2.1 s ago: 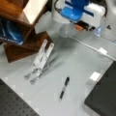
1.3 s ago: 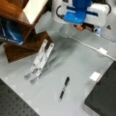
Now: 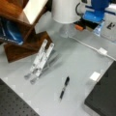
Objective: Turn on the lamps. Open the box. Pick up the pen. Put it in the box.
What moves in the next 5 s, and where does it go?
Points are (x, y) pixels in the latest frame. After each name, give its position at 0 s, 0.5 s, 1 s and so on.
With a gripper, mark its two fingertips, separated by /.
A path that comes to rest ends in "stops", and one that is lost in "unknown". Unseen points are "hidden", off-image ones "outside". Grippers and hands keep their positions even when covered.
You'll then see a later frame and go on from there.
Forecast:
gripper: (95, 21)/(111, 26) (99, 22)/(114, 27) (101, 23)/(114, 28) (100, 25)/(114, 30) (104, 27)/(109, 30) (106, 30)/(106, 30) (106, 31)/(106, 31) (104, 35)/(104, 35) (102, 41)/(102, 41) (103, 44)/(103, 44) (103, 46)/(103, 46)

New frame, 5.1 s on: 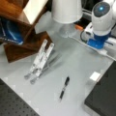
gripper: (103, 47)/(103, 47) (102, 48)/(102, 48) (100, 50)/(100, 50) (98, 49)/(98, 49) (98, 44)/(98, 44) (99, 42)/(99, 42) (102, 38)/(102, 38) (102, 34)/(107, 36) (99, 30)/(112, 34) (100, 30)/(114, 34) (98, 36)/(113, 40)

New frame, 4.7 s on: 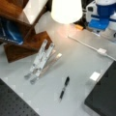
gripper: (100, 32)/(114, 36) (95, 39)/(110, 43) (86, 48)/(99, 51) (85, 53)/(96, 56) (84, 61)/(93, 63) (85, 66)/(94, 67) (92, 70)/(103, 70) (91, 70)/(102, 69) (89, 73)/(101, 72) (88, 75)/(99, 74) (87, 77)/(98, 76)

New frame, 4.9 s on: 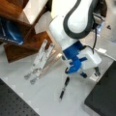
black box lid with white handle: (107, 92) (107, 92) (107, 92) (107, 92) (107, 92) (107, 91) (107, 90) (109, 91) (110, 93) (114, 98) (114, 100)
gripper: (87, 77)/(98, 76) (89, 78)/(99, 75) (92, 77)/(101, 75) (97, 77)/(99, 77) (97, 77)/(98, 77) (98, 75)/(99, 74) (101, 72)/(102, 72) (105, 70)/(106, 70) (110, 69)/(112, 69) outside outside

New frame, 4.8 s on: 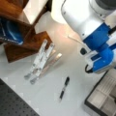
gripper: outside outside outside outside outside outside outside outside (100, 59)/outside (85, 52)/(102, 54) (73, 48)/(90, 52)

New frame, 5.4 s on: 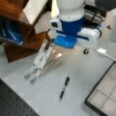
gripper: (68, 48)/(85, 53) (63, 54)/(80, 59) (63, 61)/(80, 67) (62, 65)/(80, 70) (60, 70)/(78, 73) (57, 73)/(74, 74) (54, 77)/(72, 76) (54, 81)/(71, 79) (54, 84)/(70, 82) (54, 87)/(70, 84) (55, 88)/(71, 84)

